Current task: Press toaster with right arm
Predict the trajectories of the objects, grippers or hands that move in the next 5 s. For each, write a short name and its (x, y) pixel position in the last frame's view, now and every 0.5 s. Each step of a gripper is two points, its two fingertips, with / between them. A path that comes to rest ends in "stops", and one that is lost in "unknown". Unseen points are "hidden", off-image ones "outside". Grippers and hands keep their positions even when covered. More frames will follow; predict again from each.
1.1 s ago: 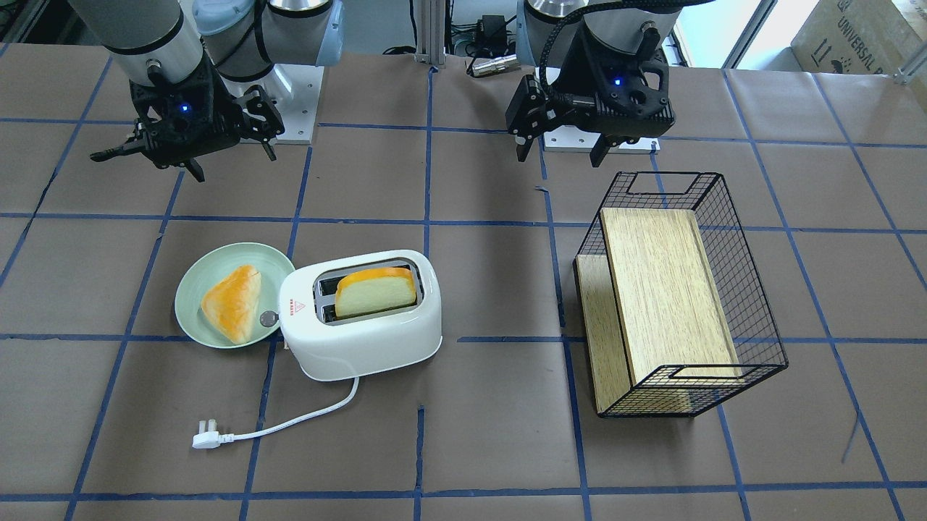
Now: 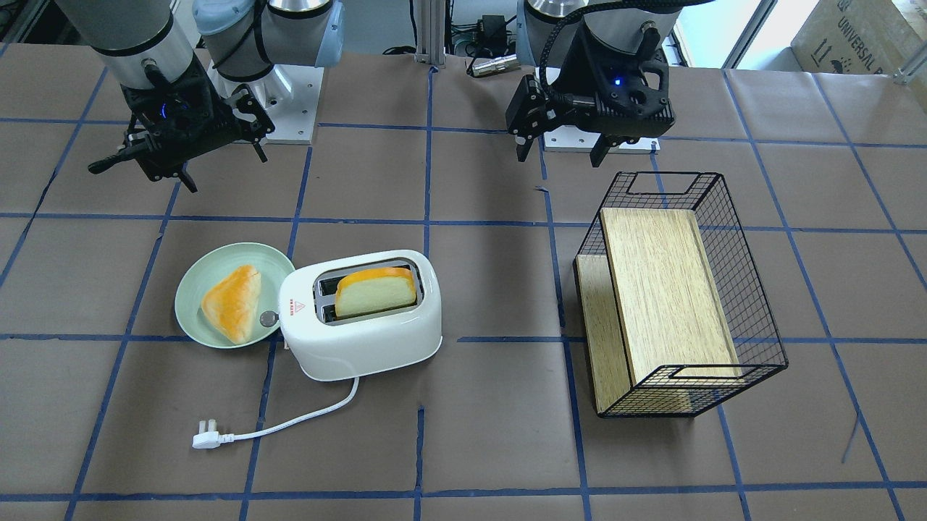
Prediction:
robot's right gripper: (259, 161)/(196, 189) (225, 217)/(179, 264) (230, 273)/(223, 284) (262, 293)/(258, 301) (265, 305)/(262, 314) (268, 317)/(266, 326) (274, 324)/(271, 332) (276, 327)/(274, 335) (263, 306)/(257, 317) (269, 207)/(212, 241) (263, 156)/(195, 181)

